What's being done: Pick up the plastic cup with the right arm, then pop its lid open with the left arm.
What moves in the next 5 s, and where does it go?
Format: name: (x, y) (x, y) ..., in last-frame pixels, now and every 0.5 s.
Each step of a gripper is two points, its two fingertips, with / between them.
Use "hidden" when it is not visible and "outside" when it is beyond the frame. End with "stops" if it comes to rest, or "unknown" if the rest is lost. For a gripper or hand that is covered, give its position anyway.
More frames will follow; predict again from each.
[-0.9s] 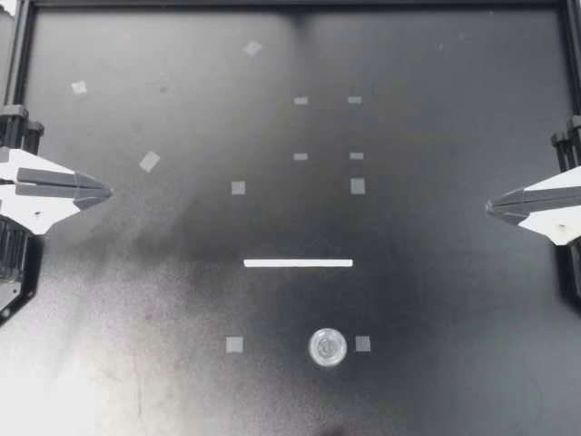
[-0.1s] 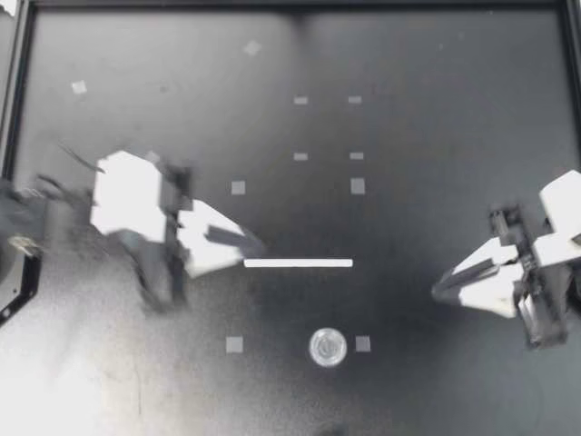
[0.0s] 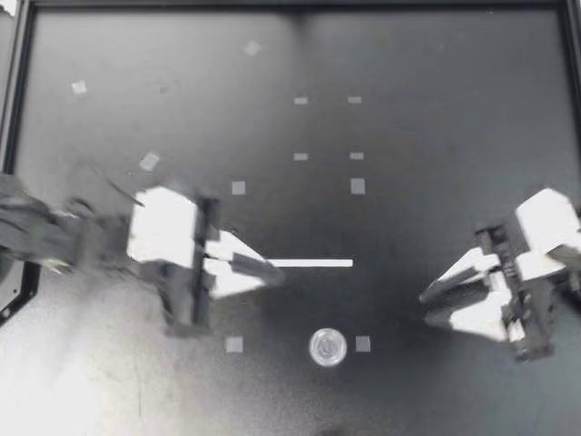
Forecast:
clear plastic cup: (328, 347) (328, 347) (328, 347) (328, 347) (325, 348) (324, 350) (324, 349) (325, 349) (337, 320) (335, 304) (324, 297)
clear plastic lid: (328, 347) (328, 347) (328, 347) (328, 347) (320, 348) (316, 349) (316, 348) (317, 348) (331, 320) (333, 305) (326, 298)
robot's left gripper: (266, 268)/(266, 268) (297, 324)/(297, 324) (314, 341)/(314, 341) (313, 342)/(313, 342) (309, 342)/(309, 342) (309, 342)/(309, 342) (309, 342)/(309, 342) (305, 340)/(305, 340) (272, 274)/(267, 294) (288, 295)/(280, 309) (289, 296)/(280, 313)
robot's right gripper: (435, 315)/(428, 289) (374, 355)/(368, 308) (369, 367)/(362, 320) (354, 371)/(348, 324) (348, 371)/(342, 324) (337, 371)/(333, 324) (329, 364)/(327, 330) (329, 357)/(328, 335) (371, 331)/(365, 304) (336, 319)/(332, 291) (330, 313)/(328, 287)

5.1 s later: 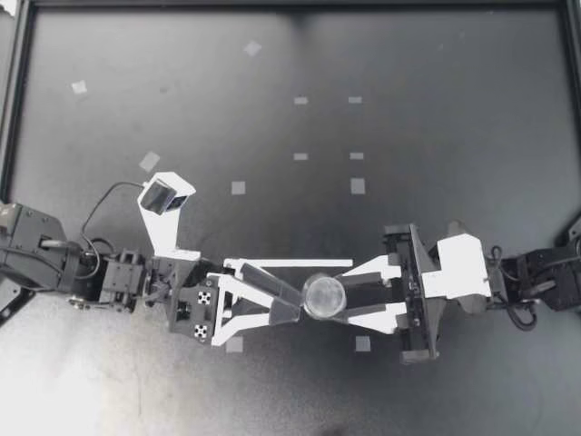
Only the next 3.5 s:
clear plastic cup: (322, 295) (334, 289) (345, 283) stops
clear plastic lid: (325, 297) (304, 298) (283, 300) stops
robot's left gripper: (290, 296)/(280, 315) (288, 259)/(279, 325) (284, 253)/(275, 328) stops
robot's right gripper: (333, 311)/(330, 286) (348, 306)/(344, 280) (353, 299)/(349, 272) stops

